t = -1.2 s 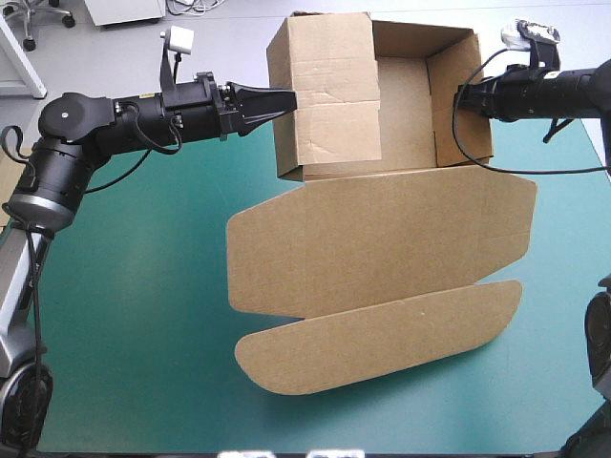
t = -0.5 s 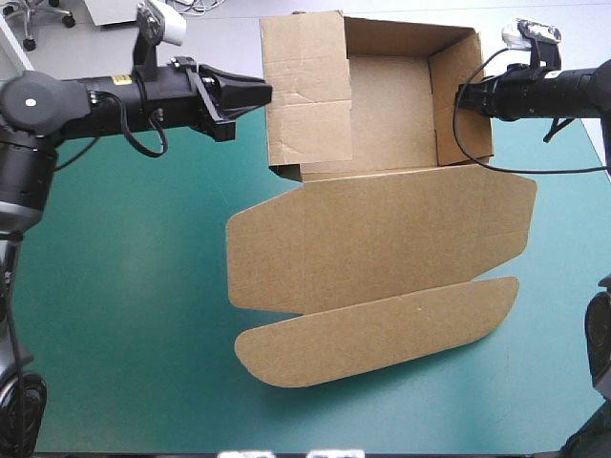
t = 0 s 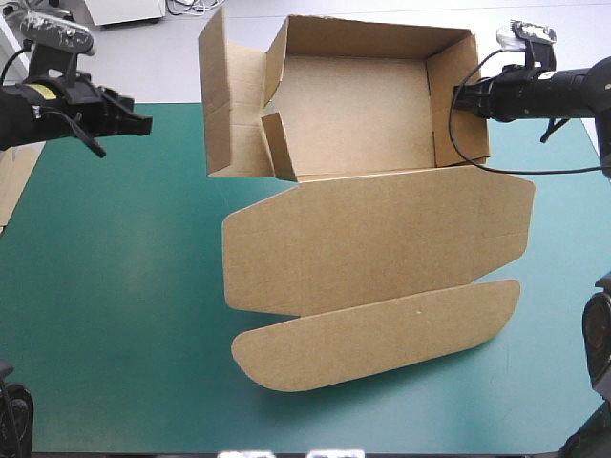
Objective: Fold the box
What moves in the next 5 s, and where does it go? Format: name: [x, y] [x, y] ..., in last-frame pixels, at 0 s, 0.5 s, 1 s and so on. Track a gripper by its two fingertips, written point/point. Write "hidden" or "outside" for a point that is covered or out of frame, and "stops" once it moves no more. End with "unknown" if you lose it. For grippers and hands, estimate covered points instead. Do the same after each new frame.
brown cardboard box: [366, 207] [320, 220] [327, 223] [331, 224] [333, 225] [335, 228] [329, 239] [314, 247] [307, 251] [310, 256] [312, 260]
left gripper: [151, 120]/[150, 130] [139, 163]/[140, 171] [190, 143]/[191, 151] [221, 119]/[222, 125] [245, 117]/[246, 124] [254, 123]/[254, 130] [256, 136]/[255, 144] [241, 133]/[240, 140] [237, 142]/[234, 149] [238, 158]/[231, 163] [241, 169]/[232, 172]
right gripper: [454, 99]/[463, 108] [405, 114]/[414, 121] [397, 120]/[406, 127] [398, 120]/[407, 127] [398, 120]/[407, 127] [400, 126]/[409, 132] [391, 135]/[400, 140] [379, 143]/[388, 147] [373, 146]/[382, 150] [376, 150]/[384, 154] [379, 159]/[388, 162]

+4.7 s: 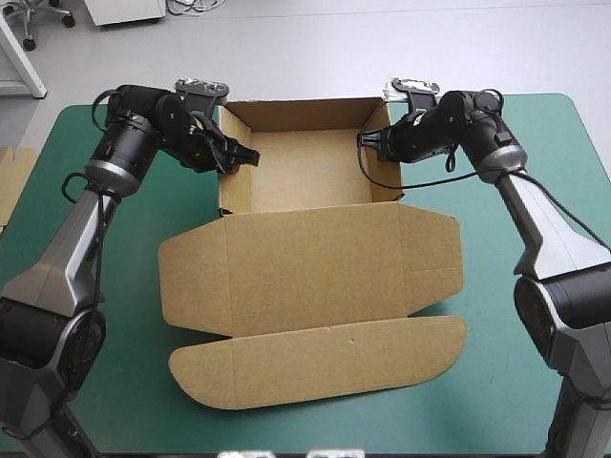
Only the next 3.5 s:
brown cardboard box: [312, 258] [312, 262] [312, 265] [320, 275] [320, 274] [319, 275] [315, 276] [312, 276]
left gripper: [239, 165]/[230, 169] [243, 170]/[233, 173] [247, 176]/[236, 178] [252, 189]/[243, 191] [252, 191]/[244, 193] [252, 191]/[243, 193] [251, 190]/[238, 190] [251, 177]/[229, 175]
right gripper: [377, 153]/[386, 156] [381, 163]/[389, 165] [384, 173]/[393, 175] [389, 185]/[397, 186] [389, 187]/[397, 188] [387, 188]/[397, 189] [384, 186]/[401, 186] [385, 170]/[411, 169]

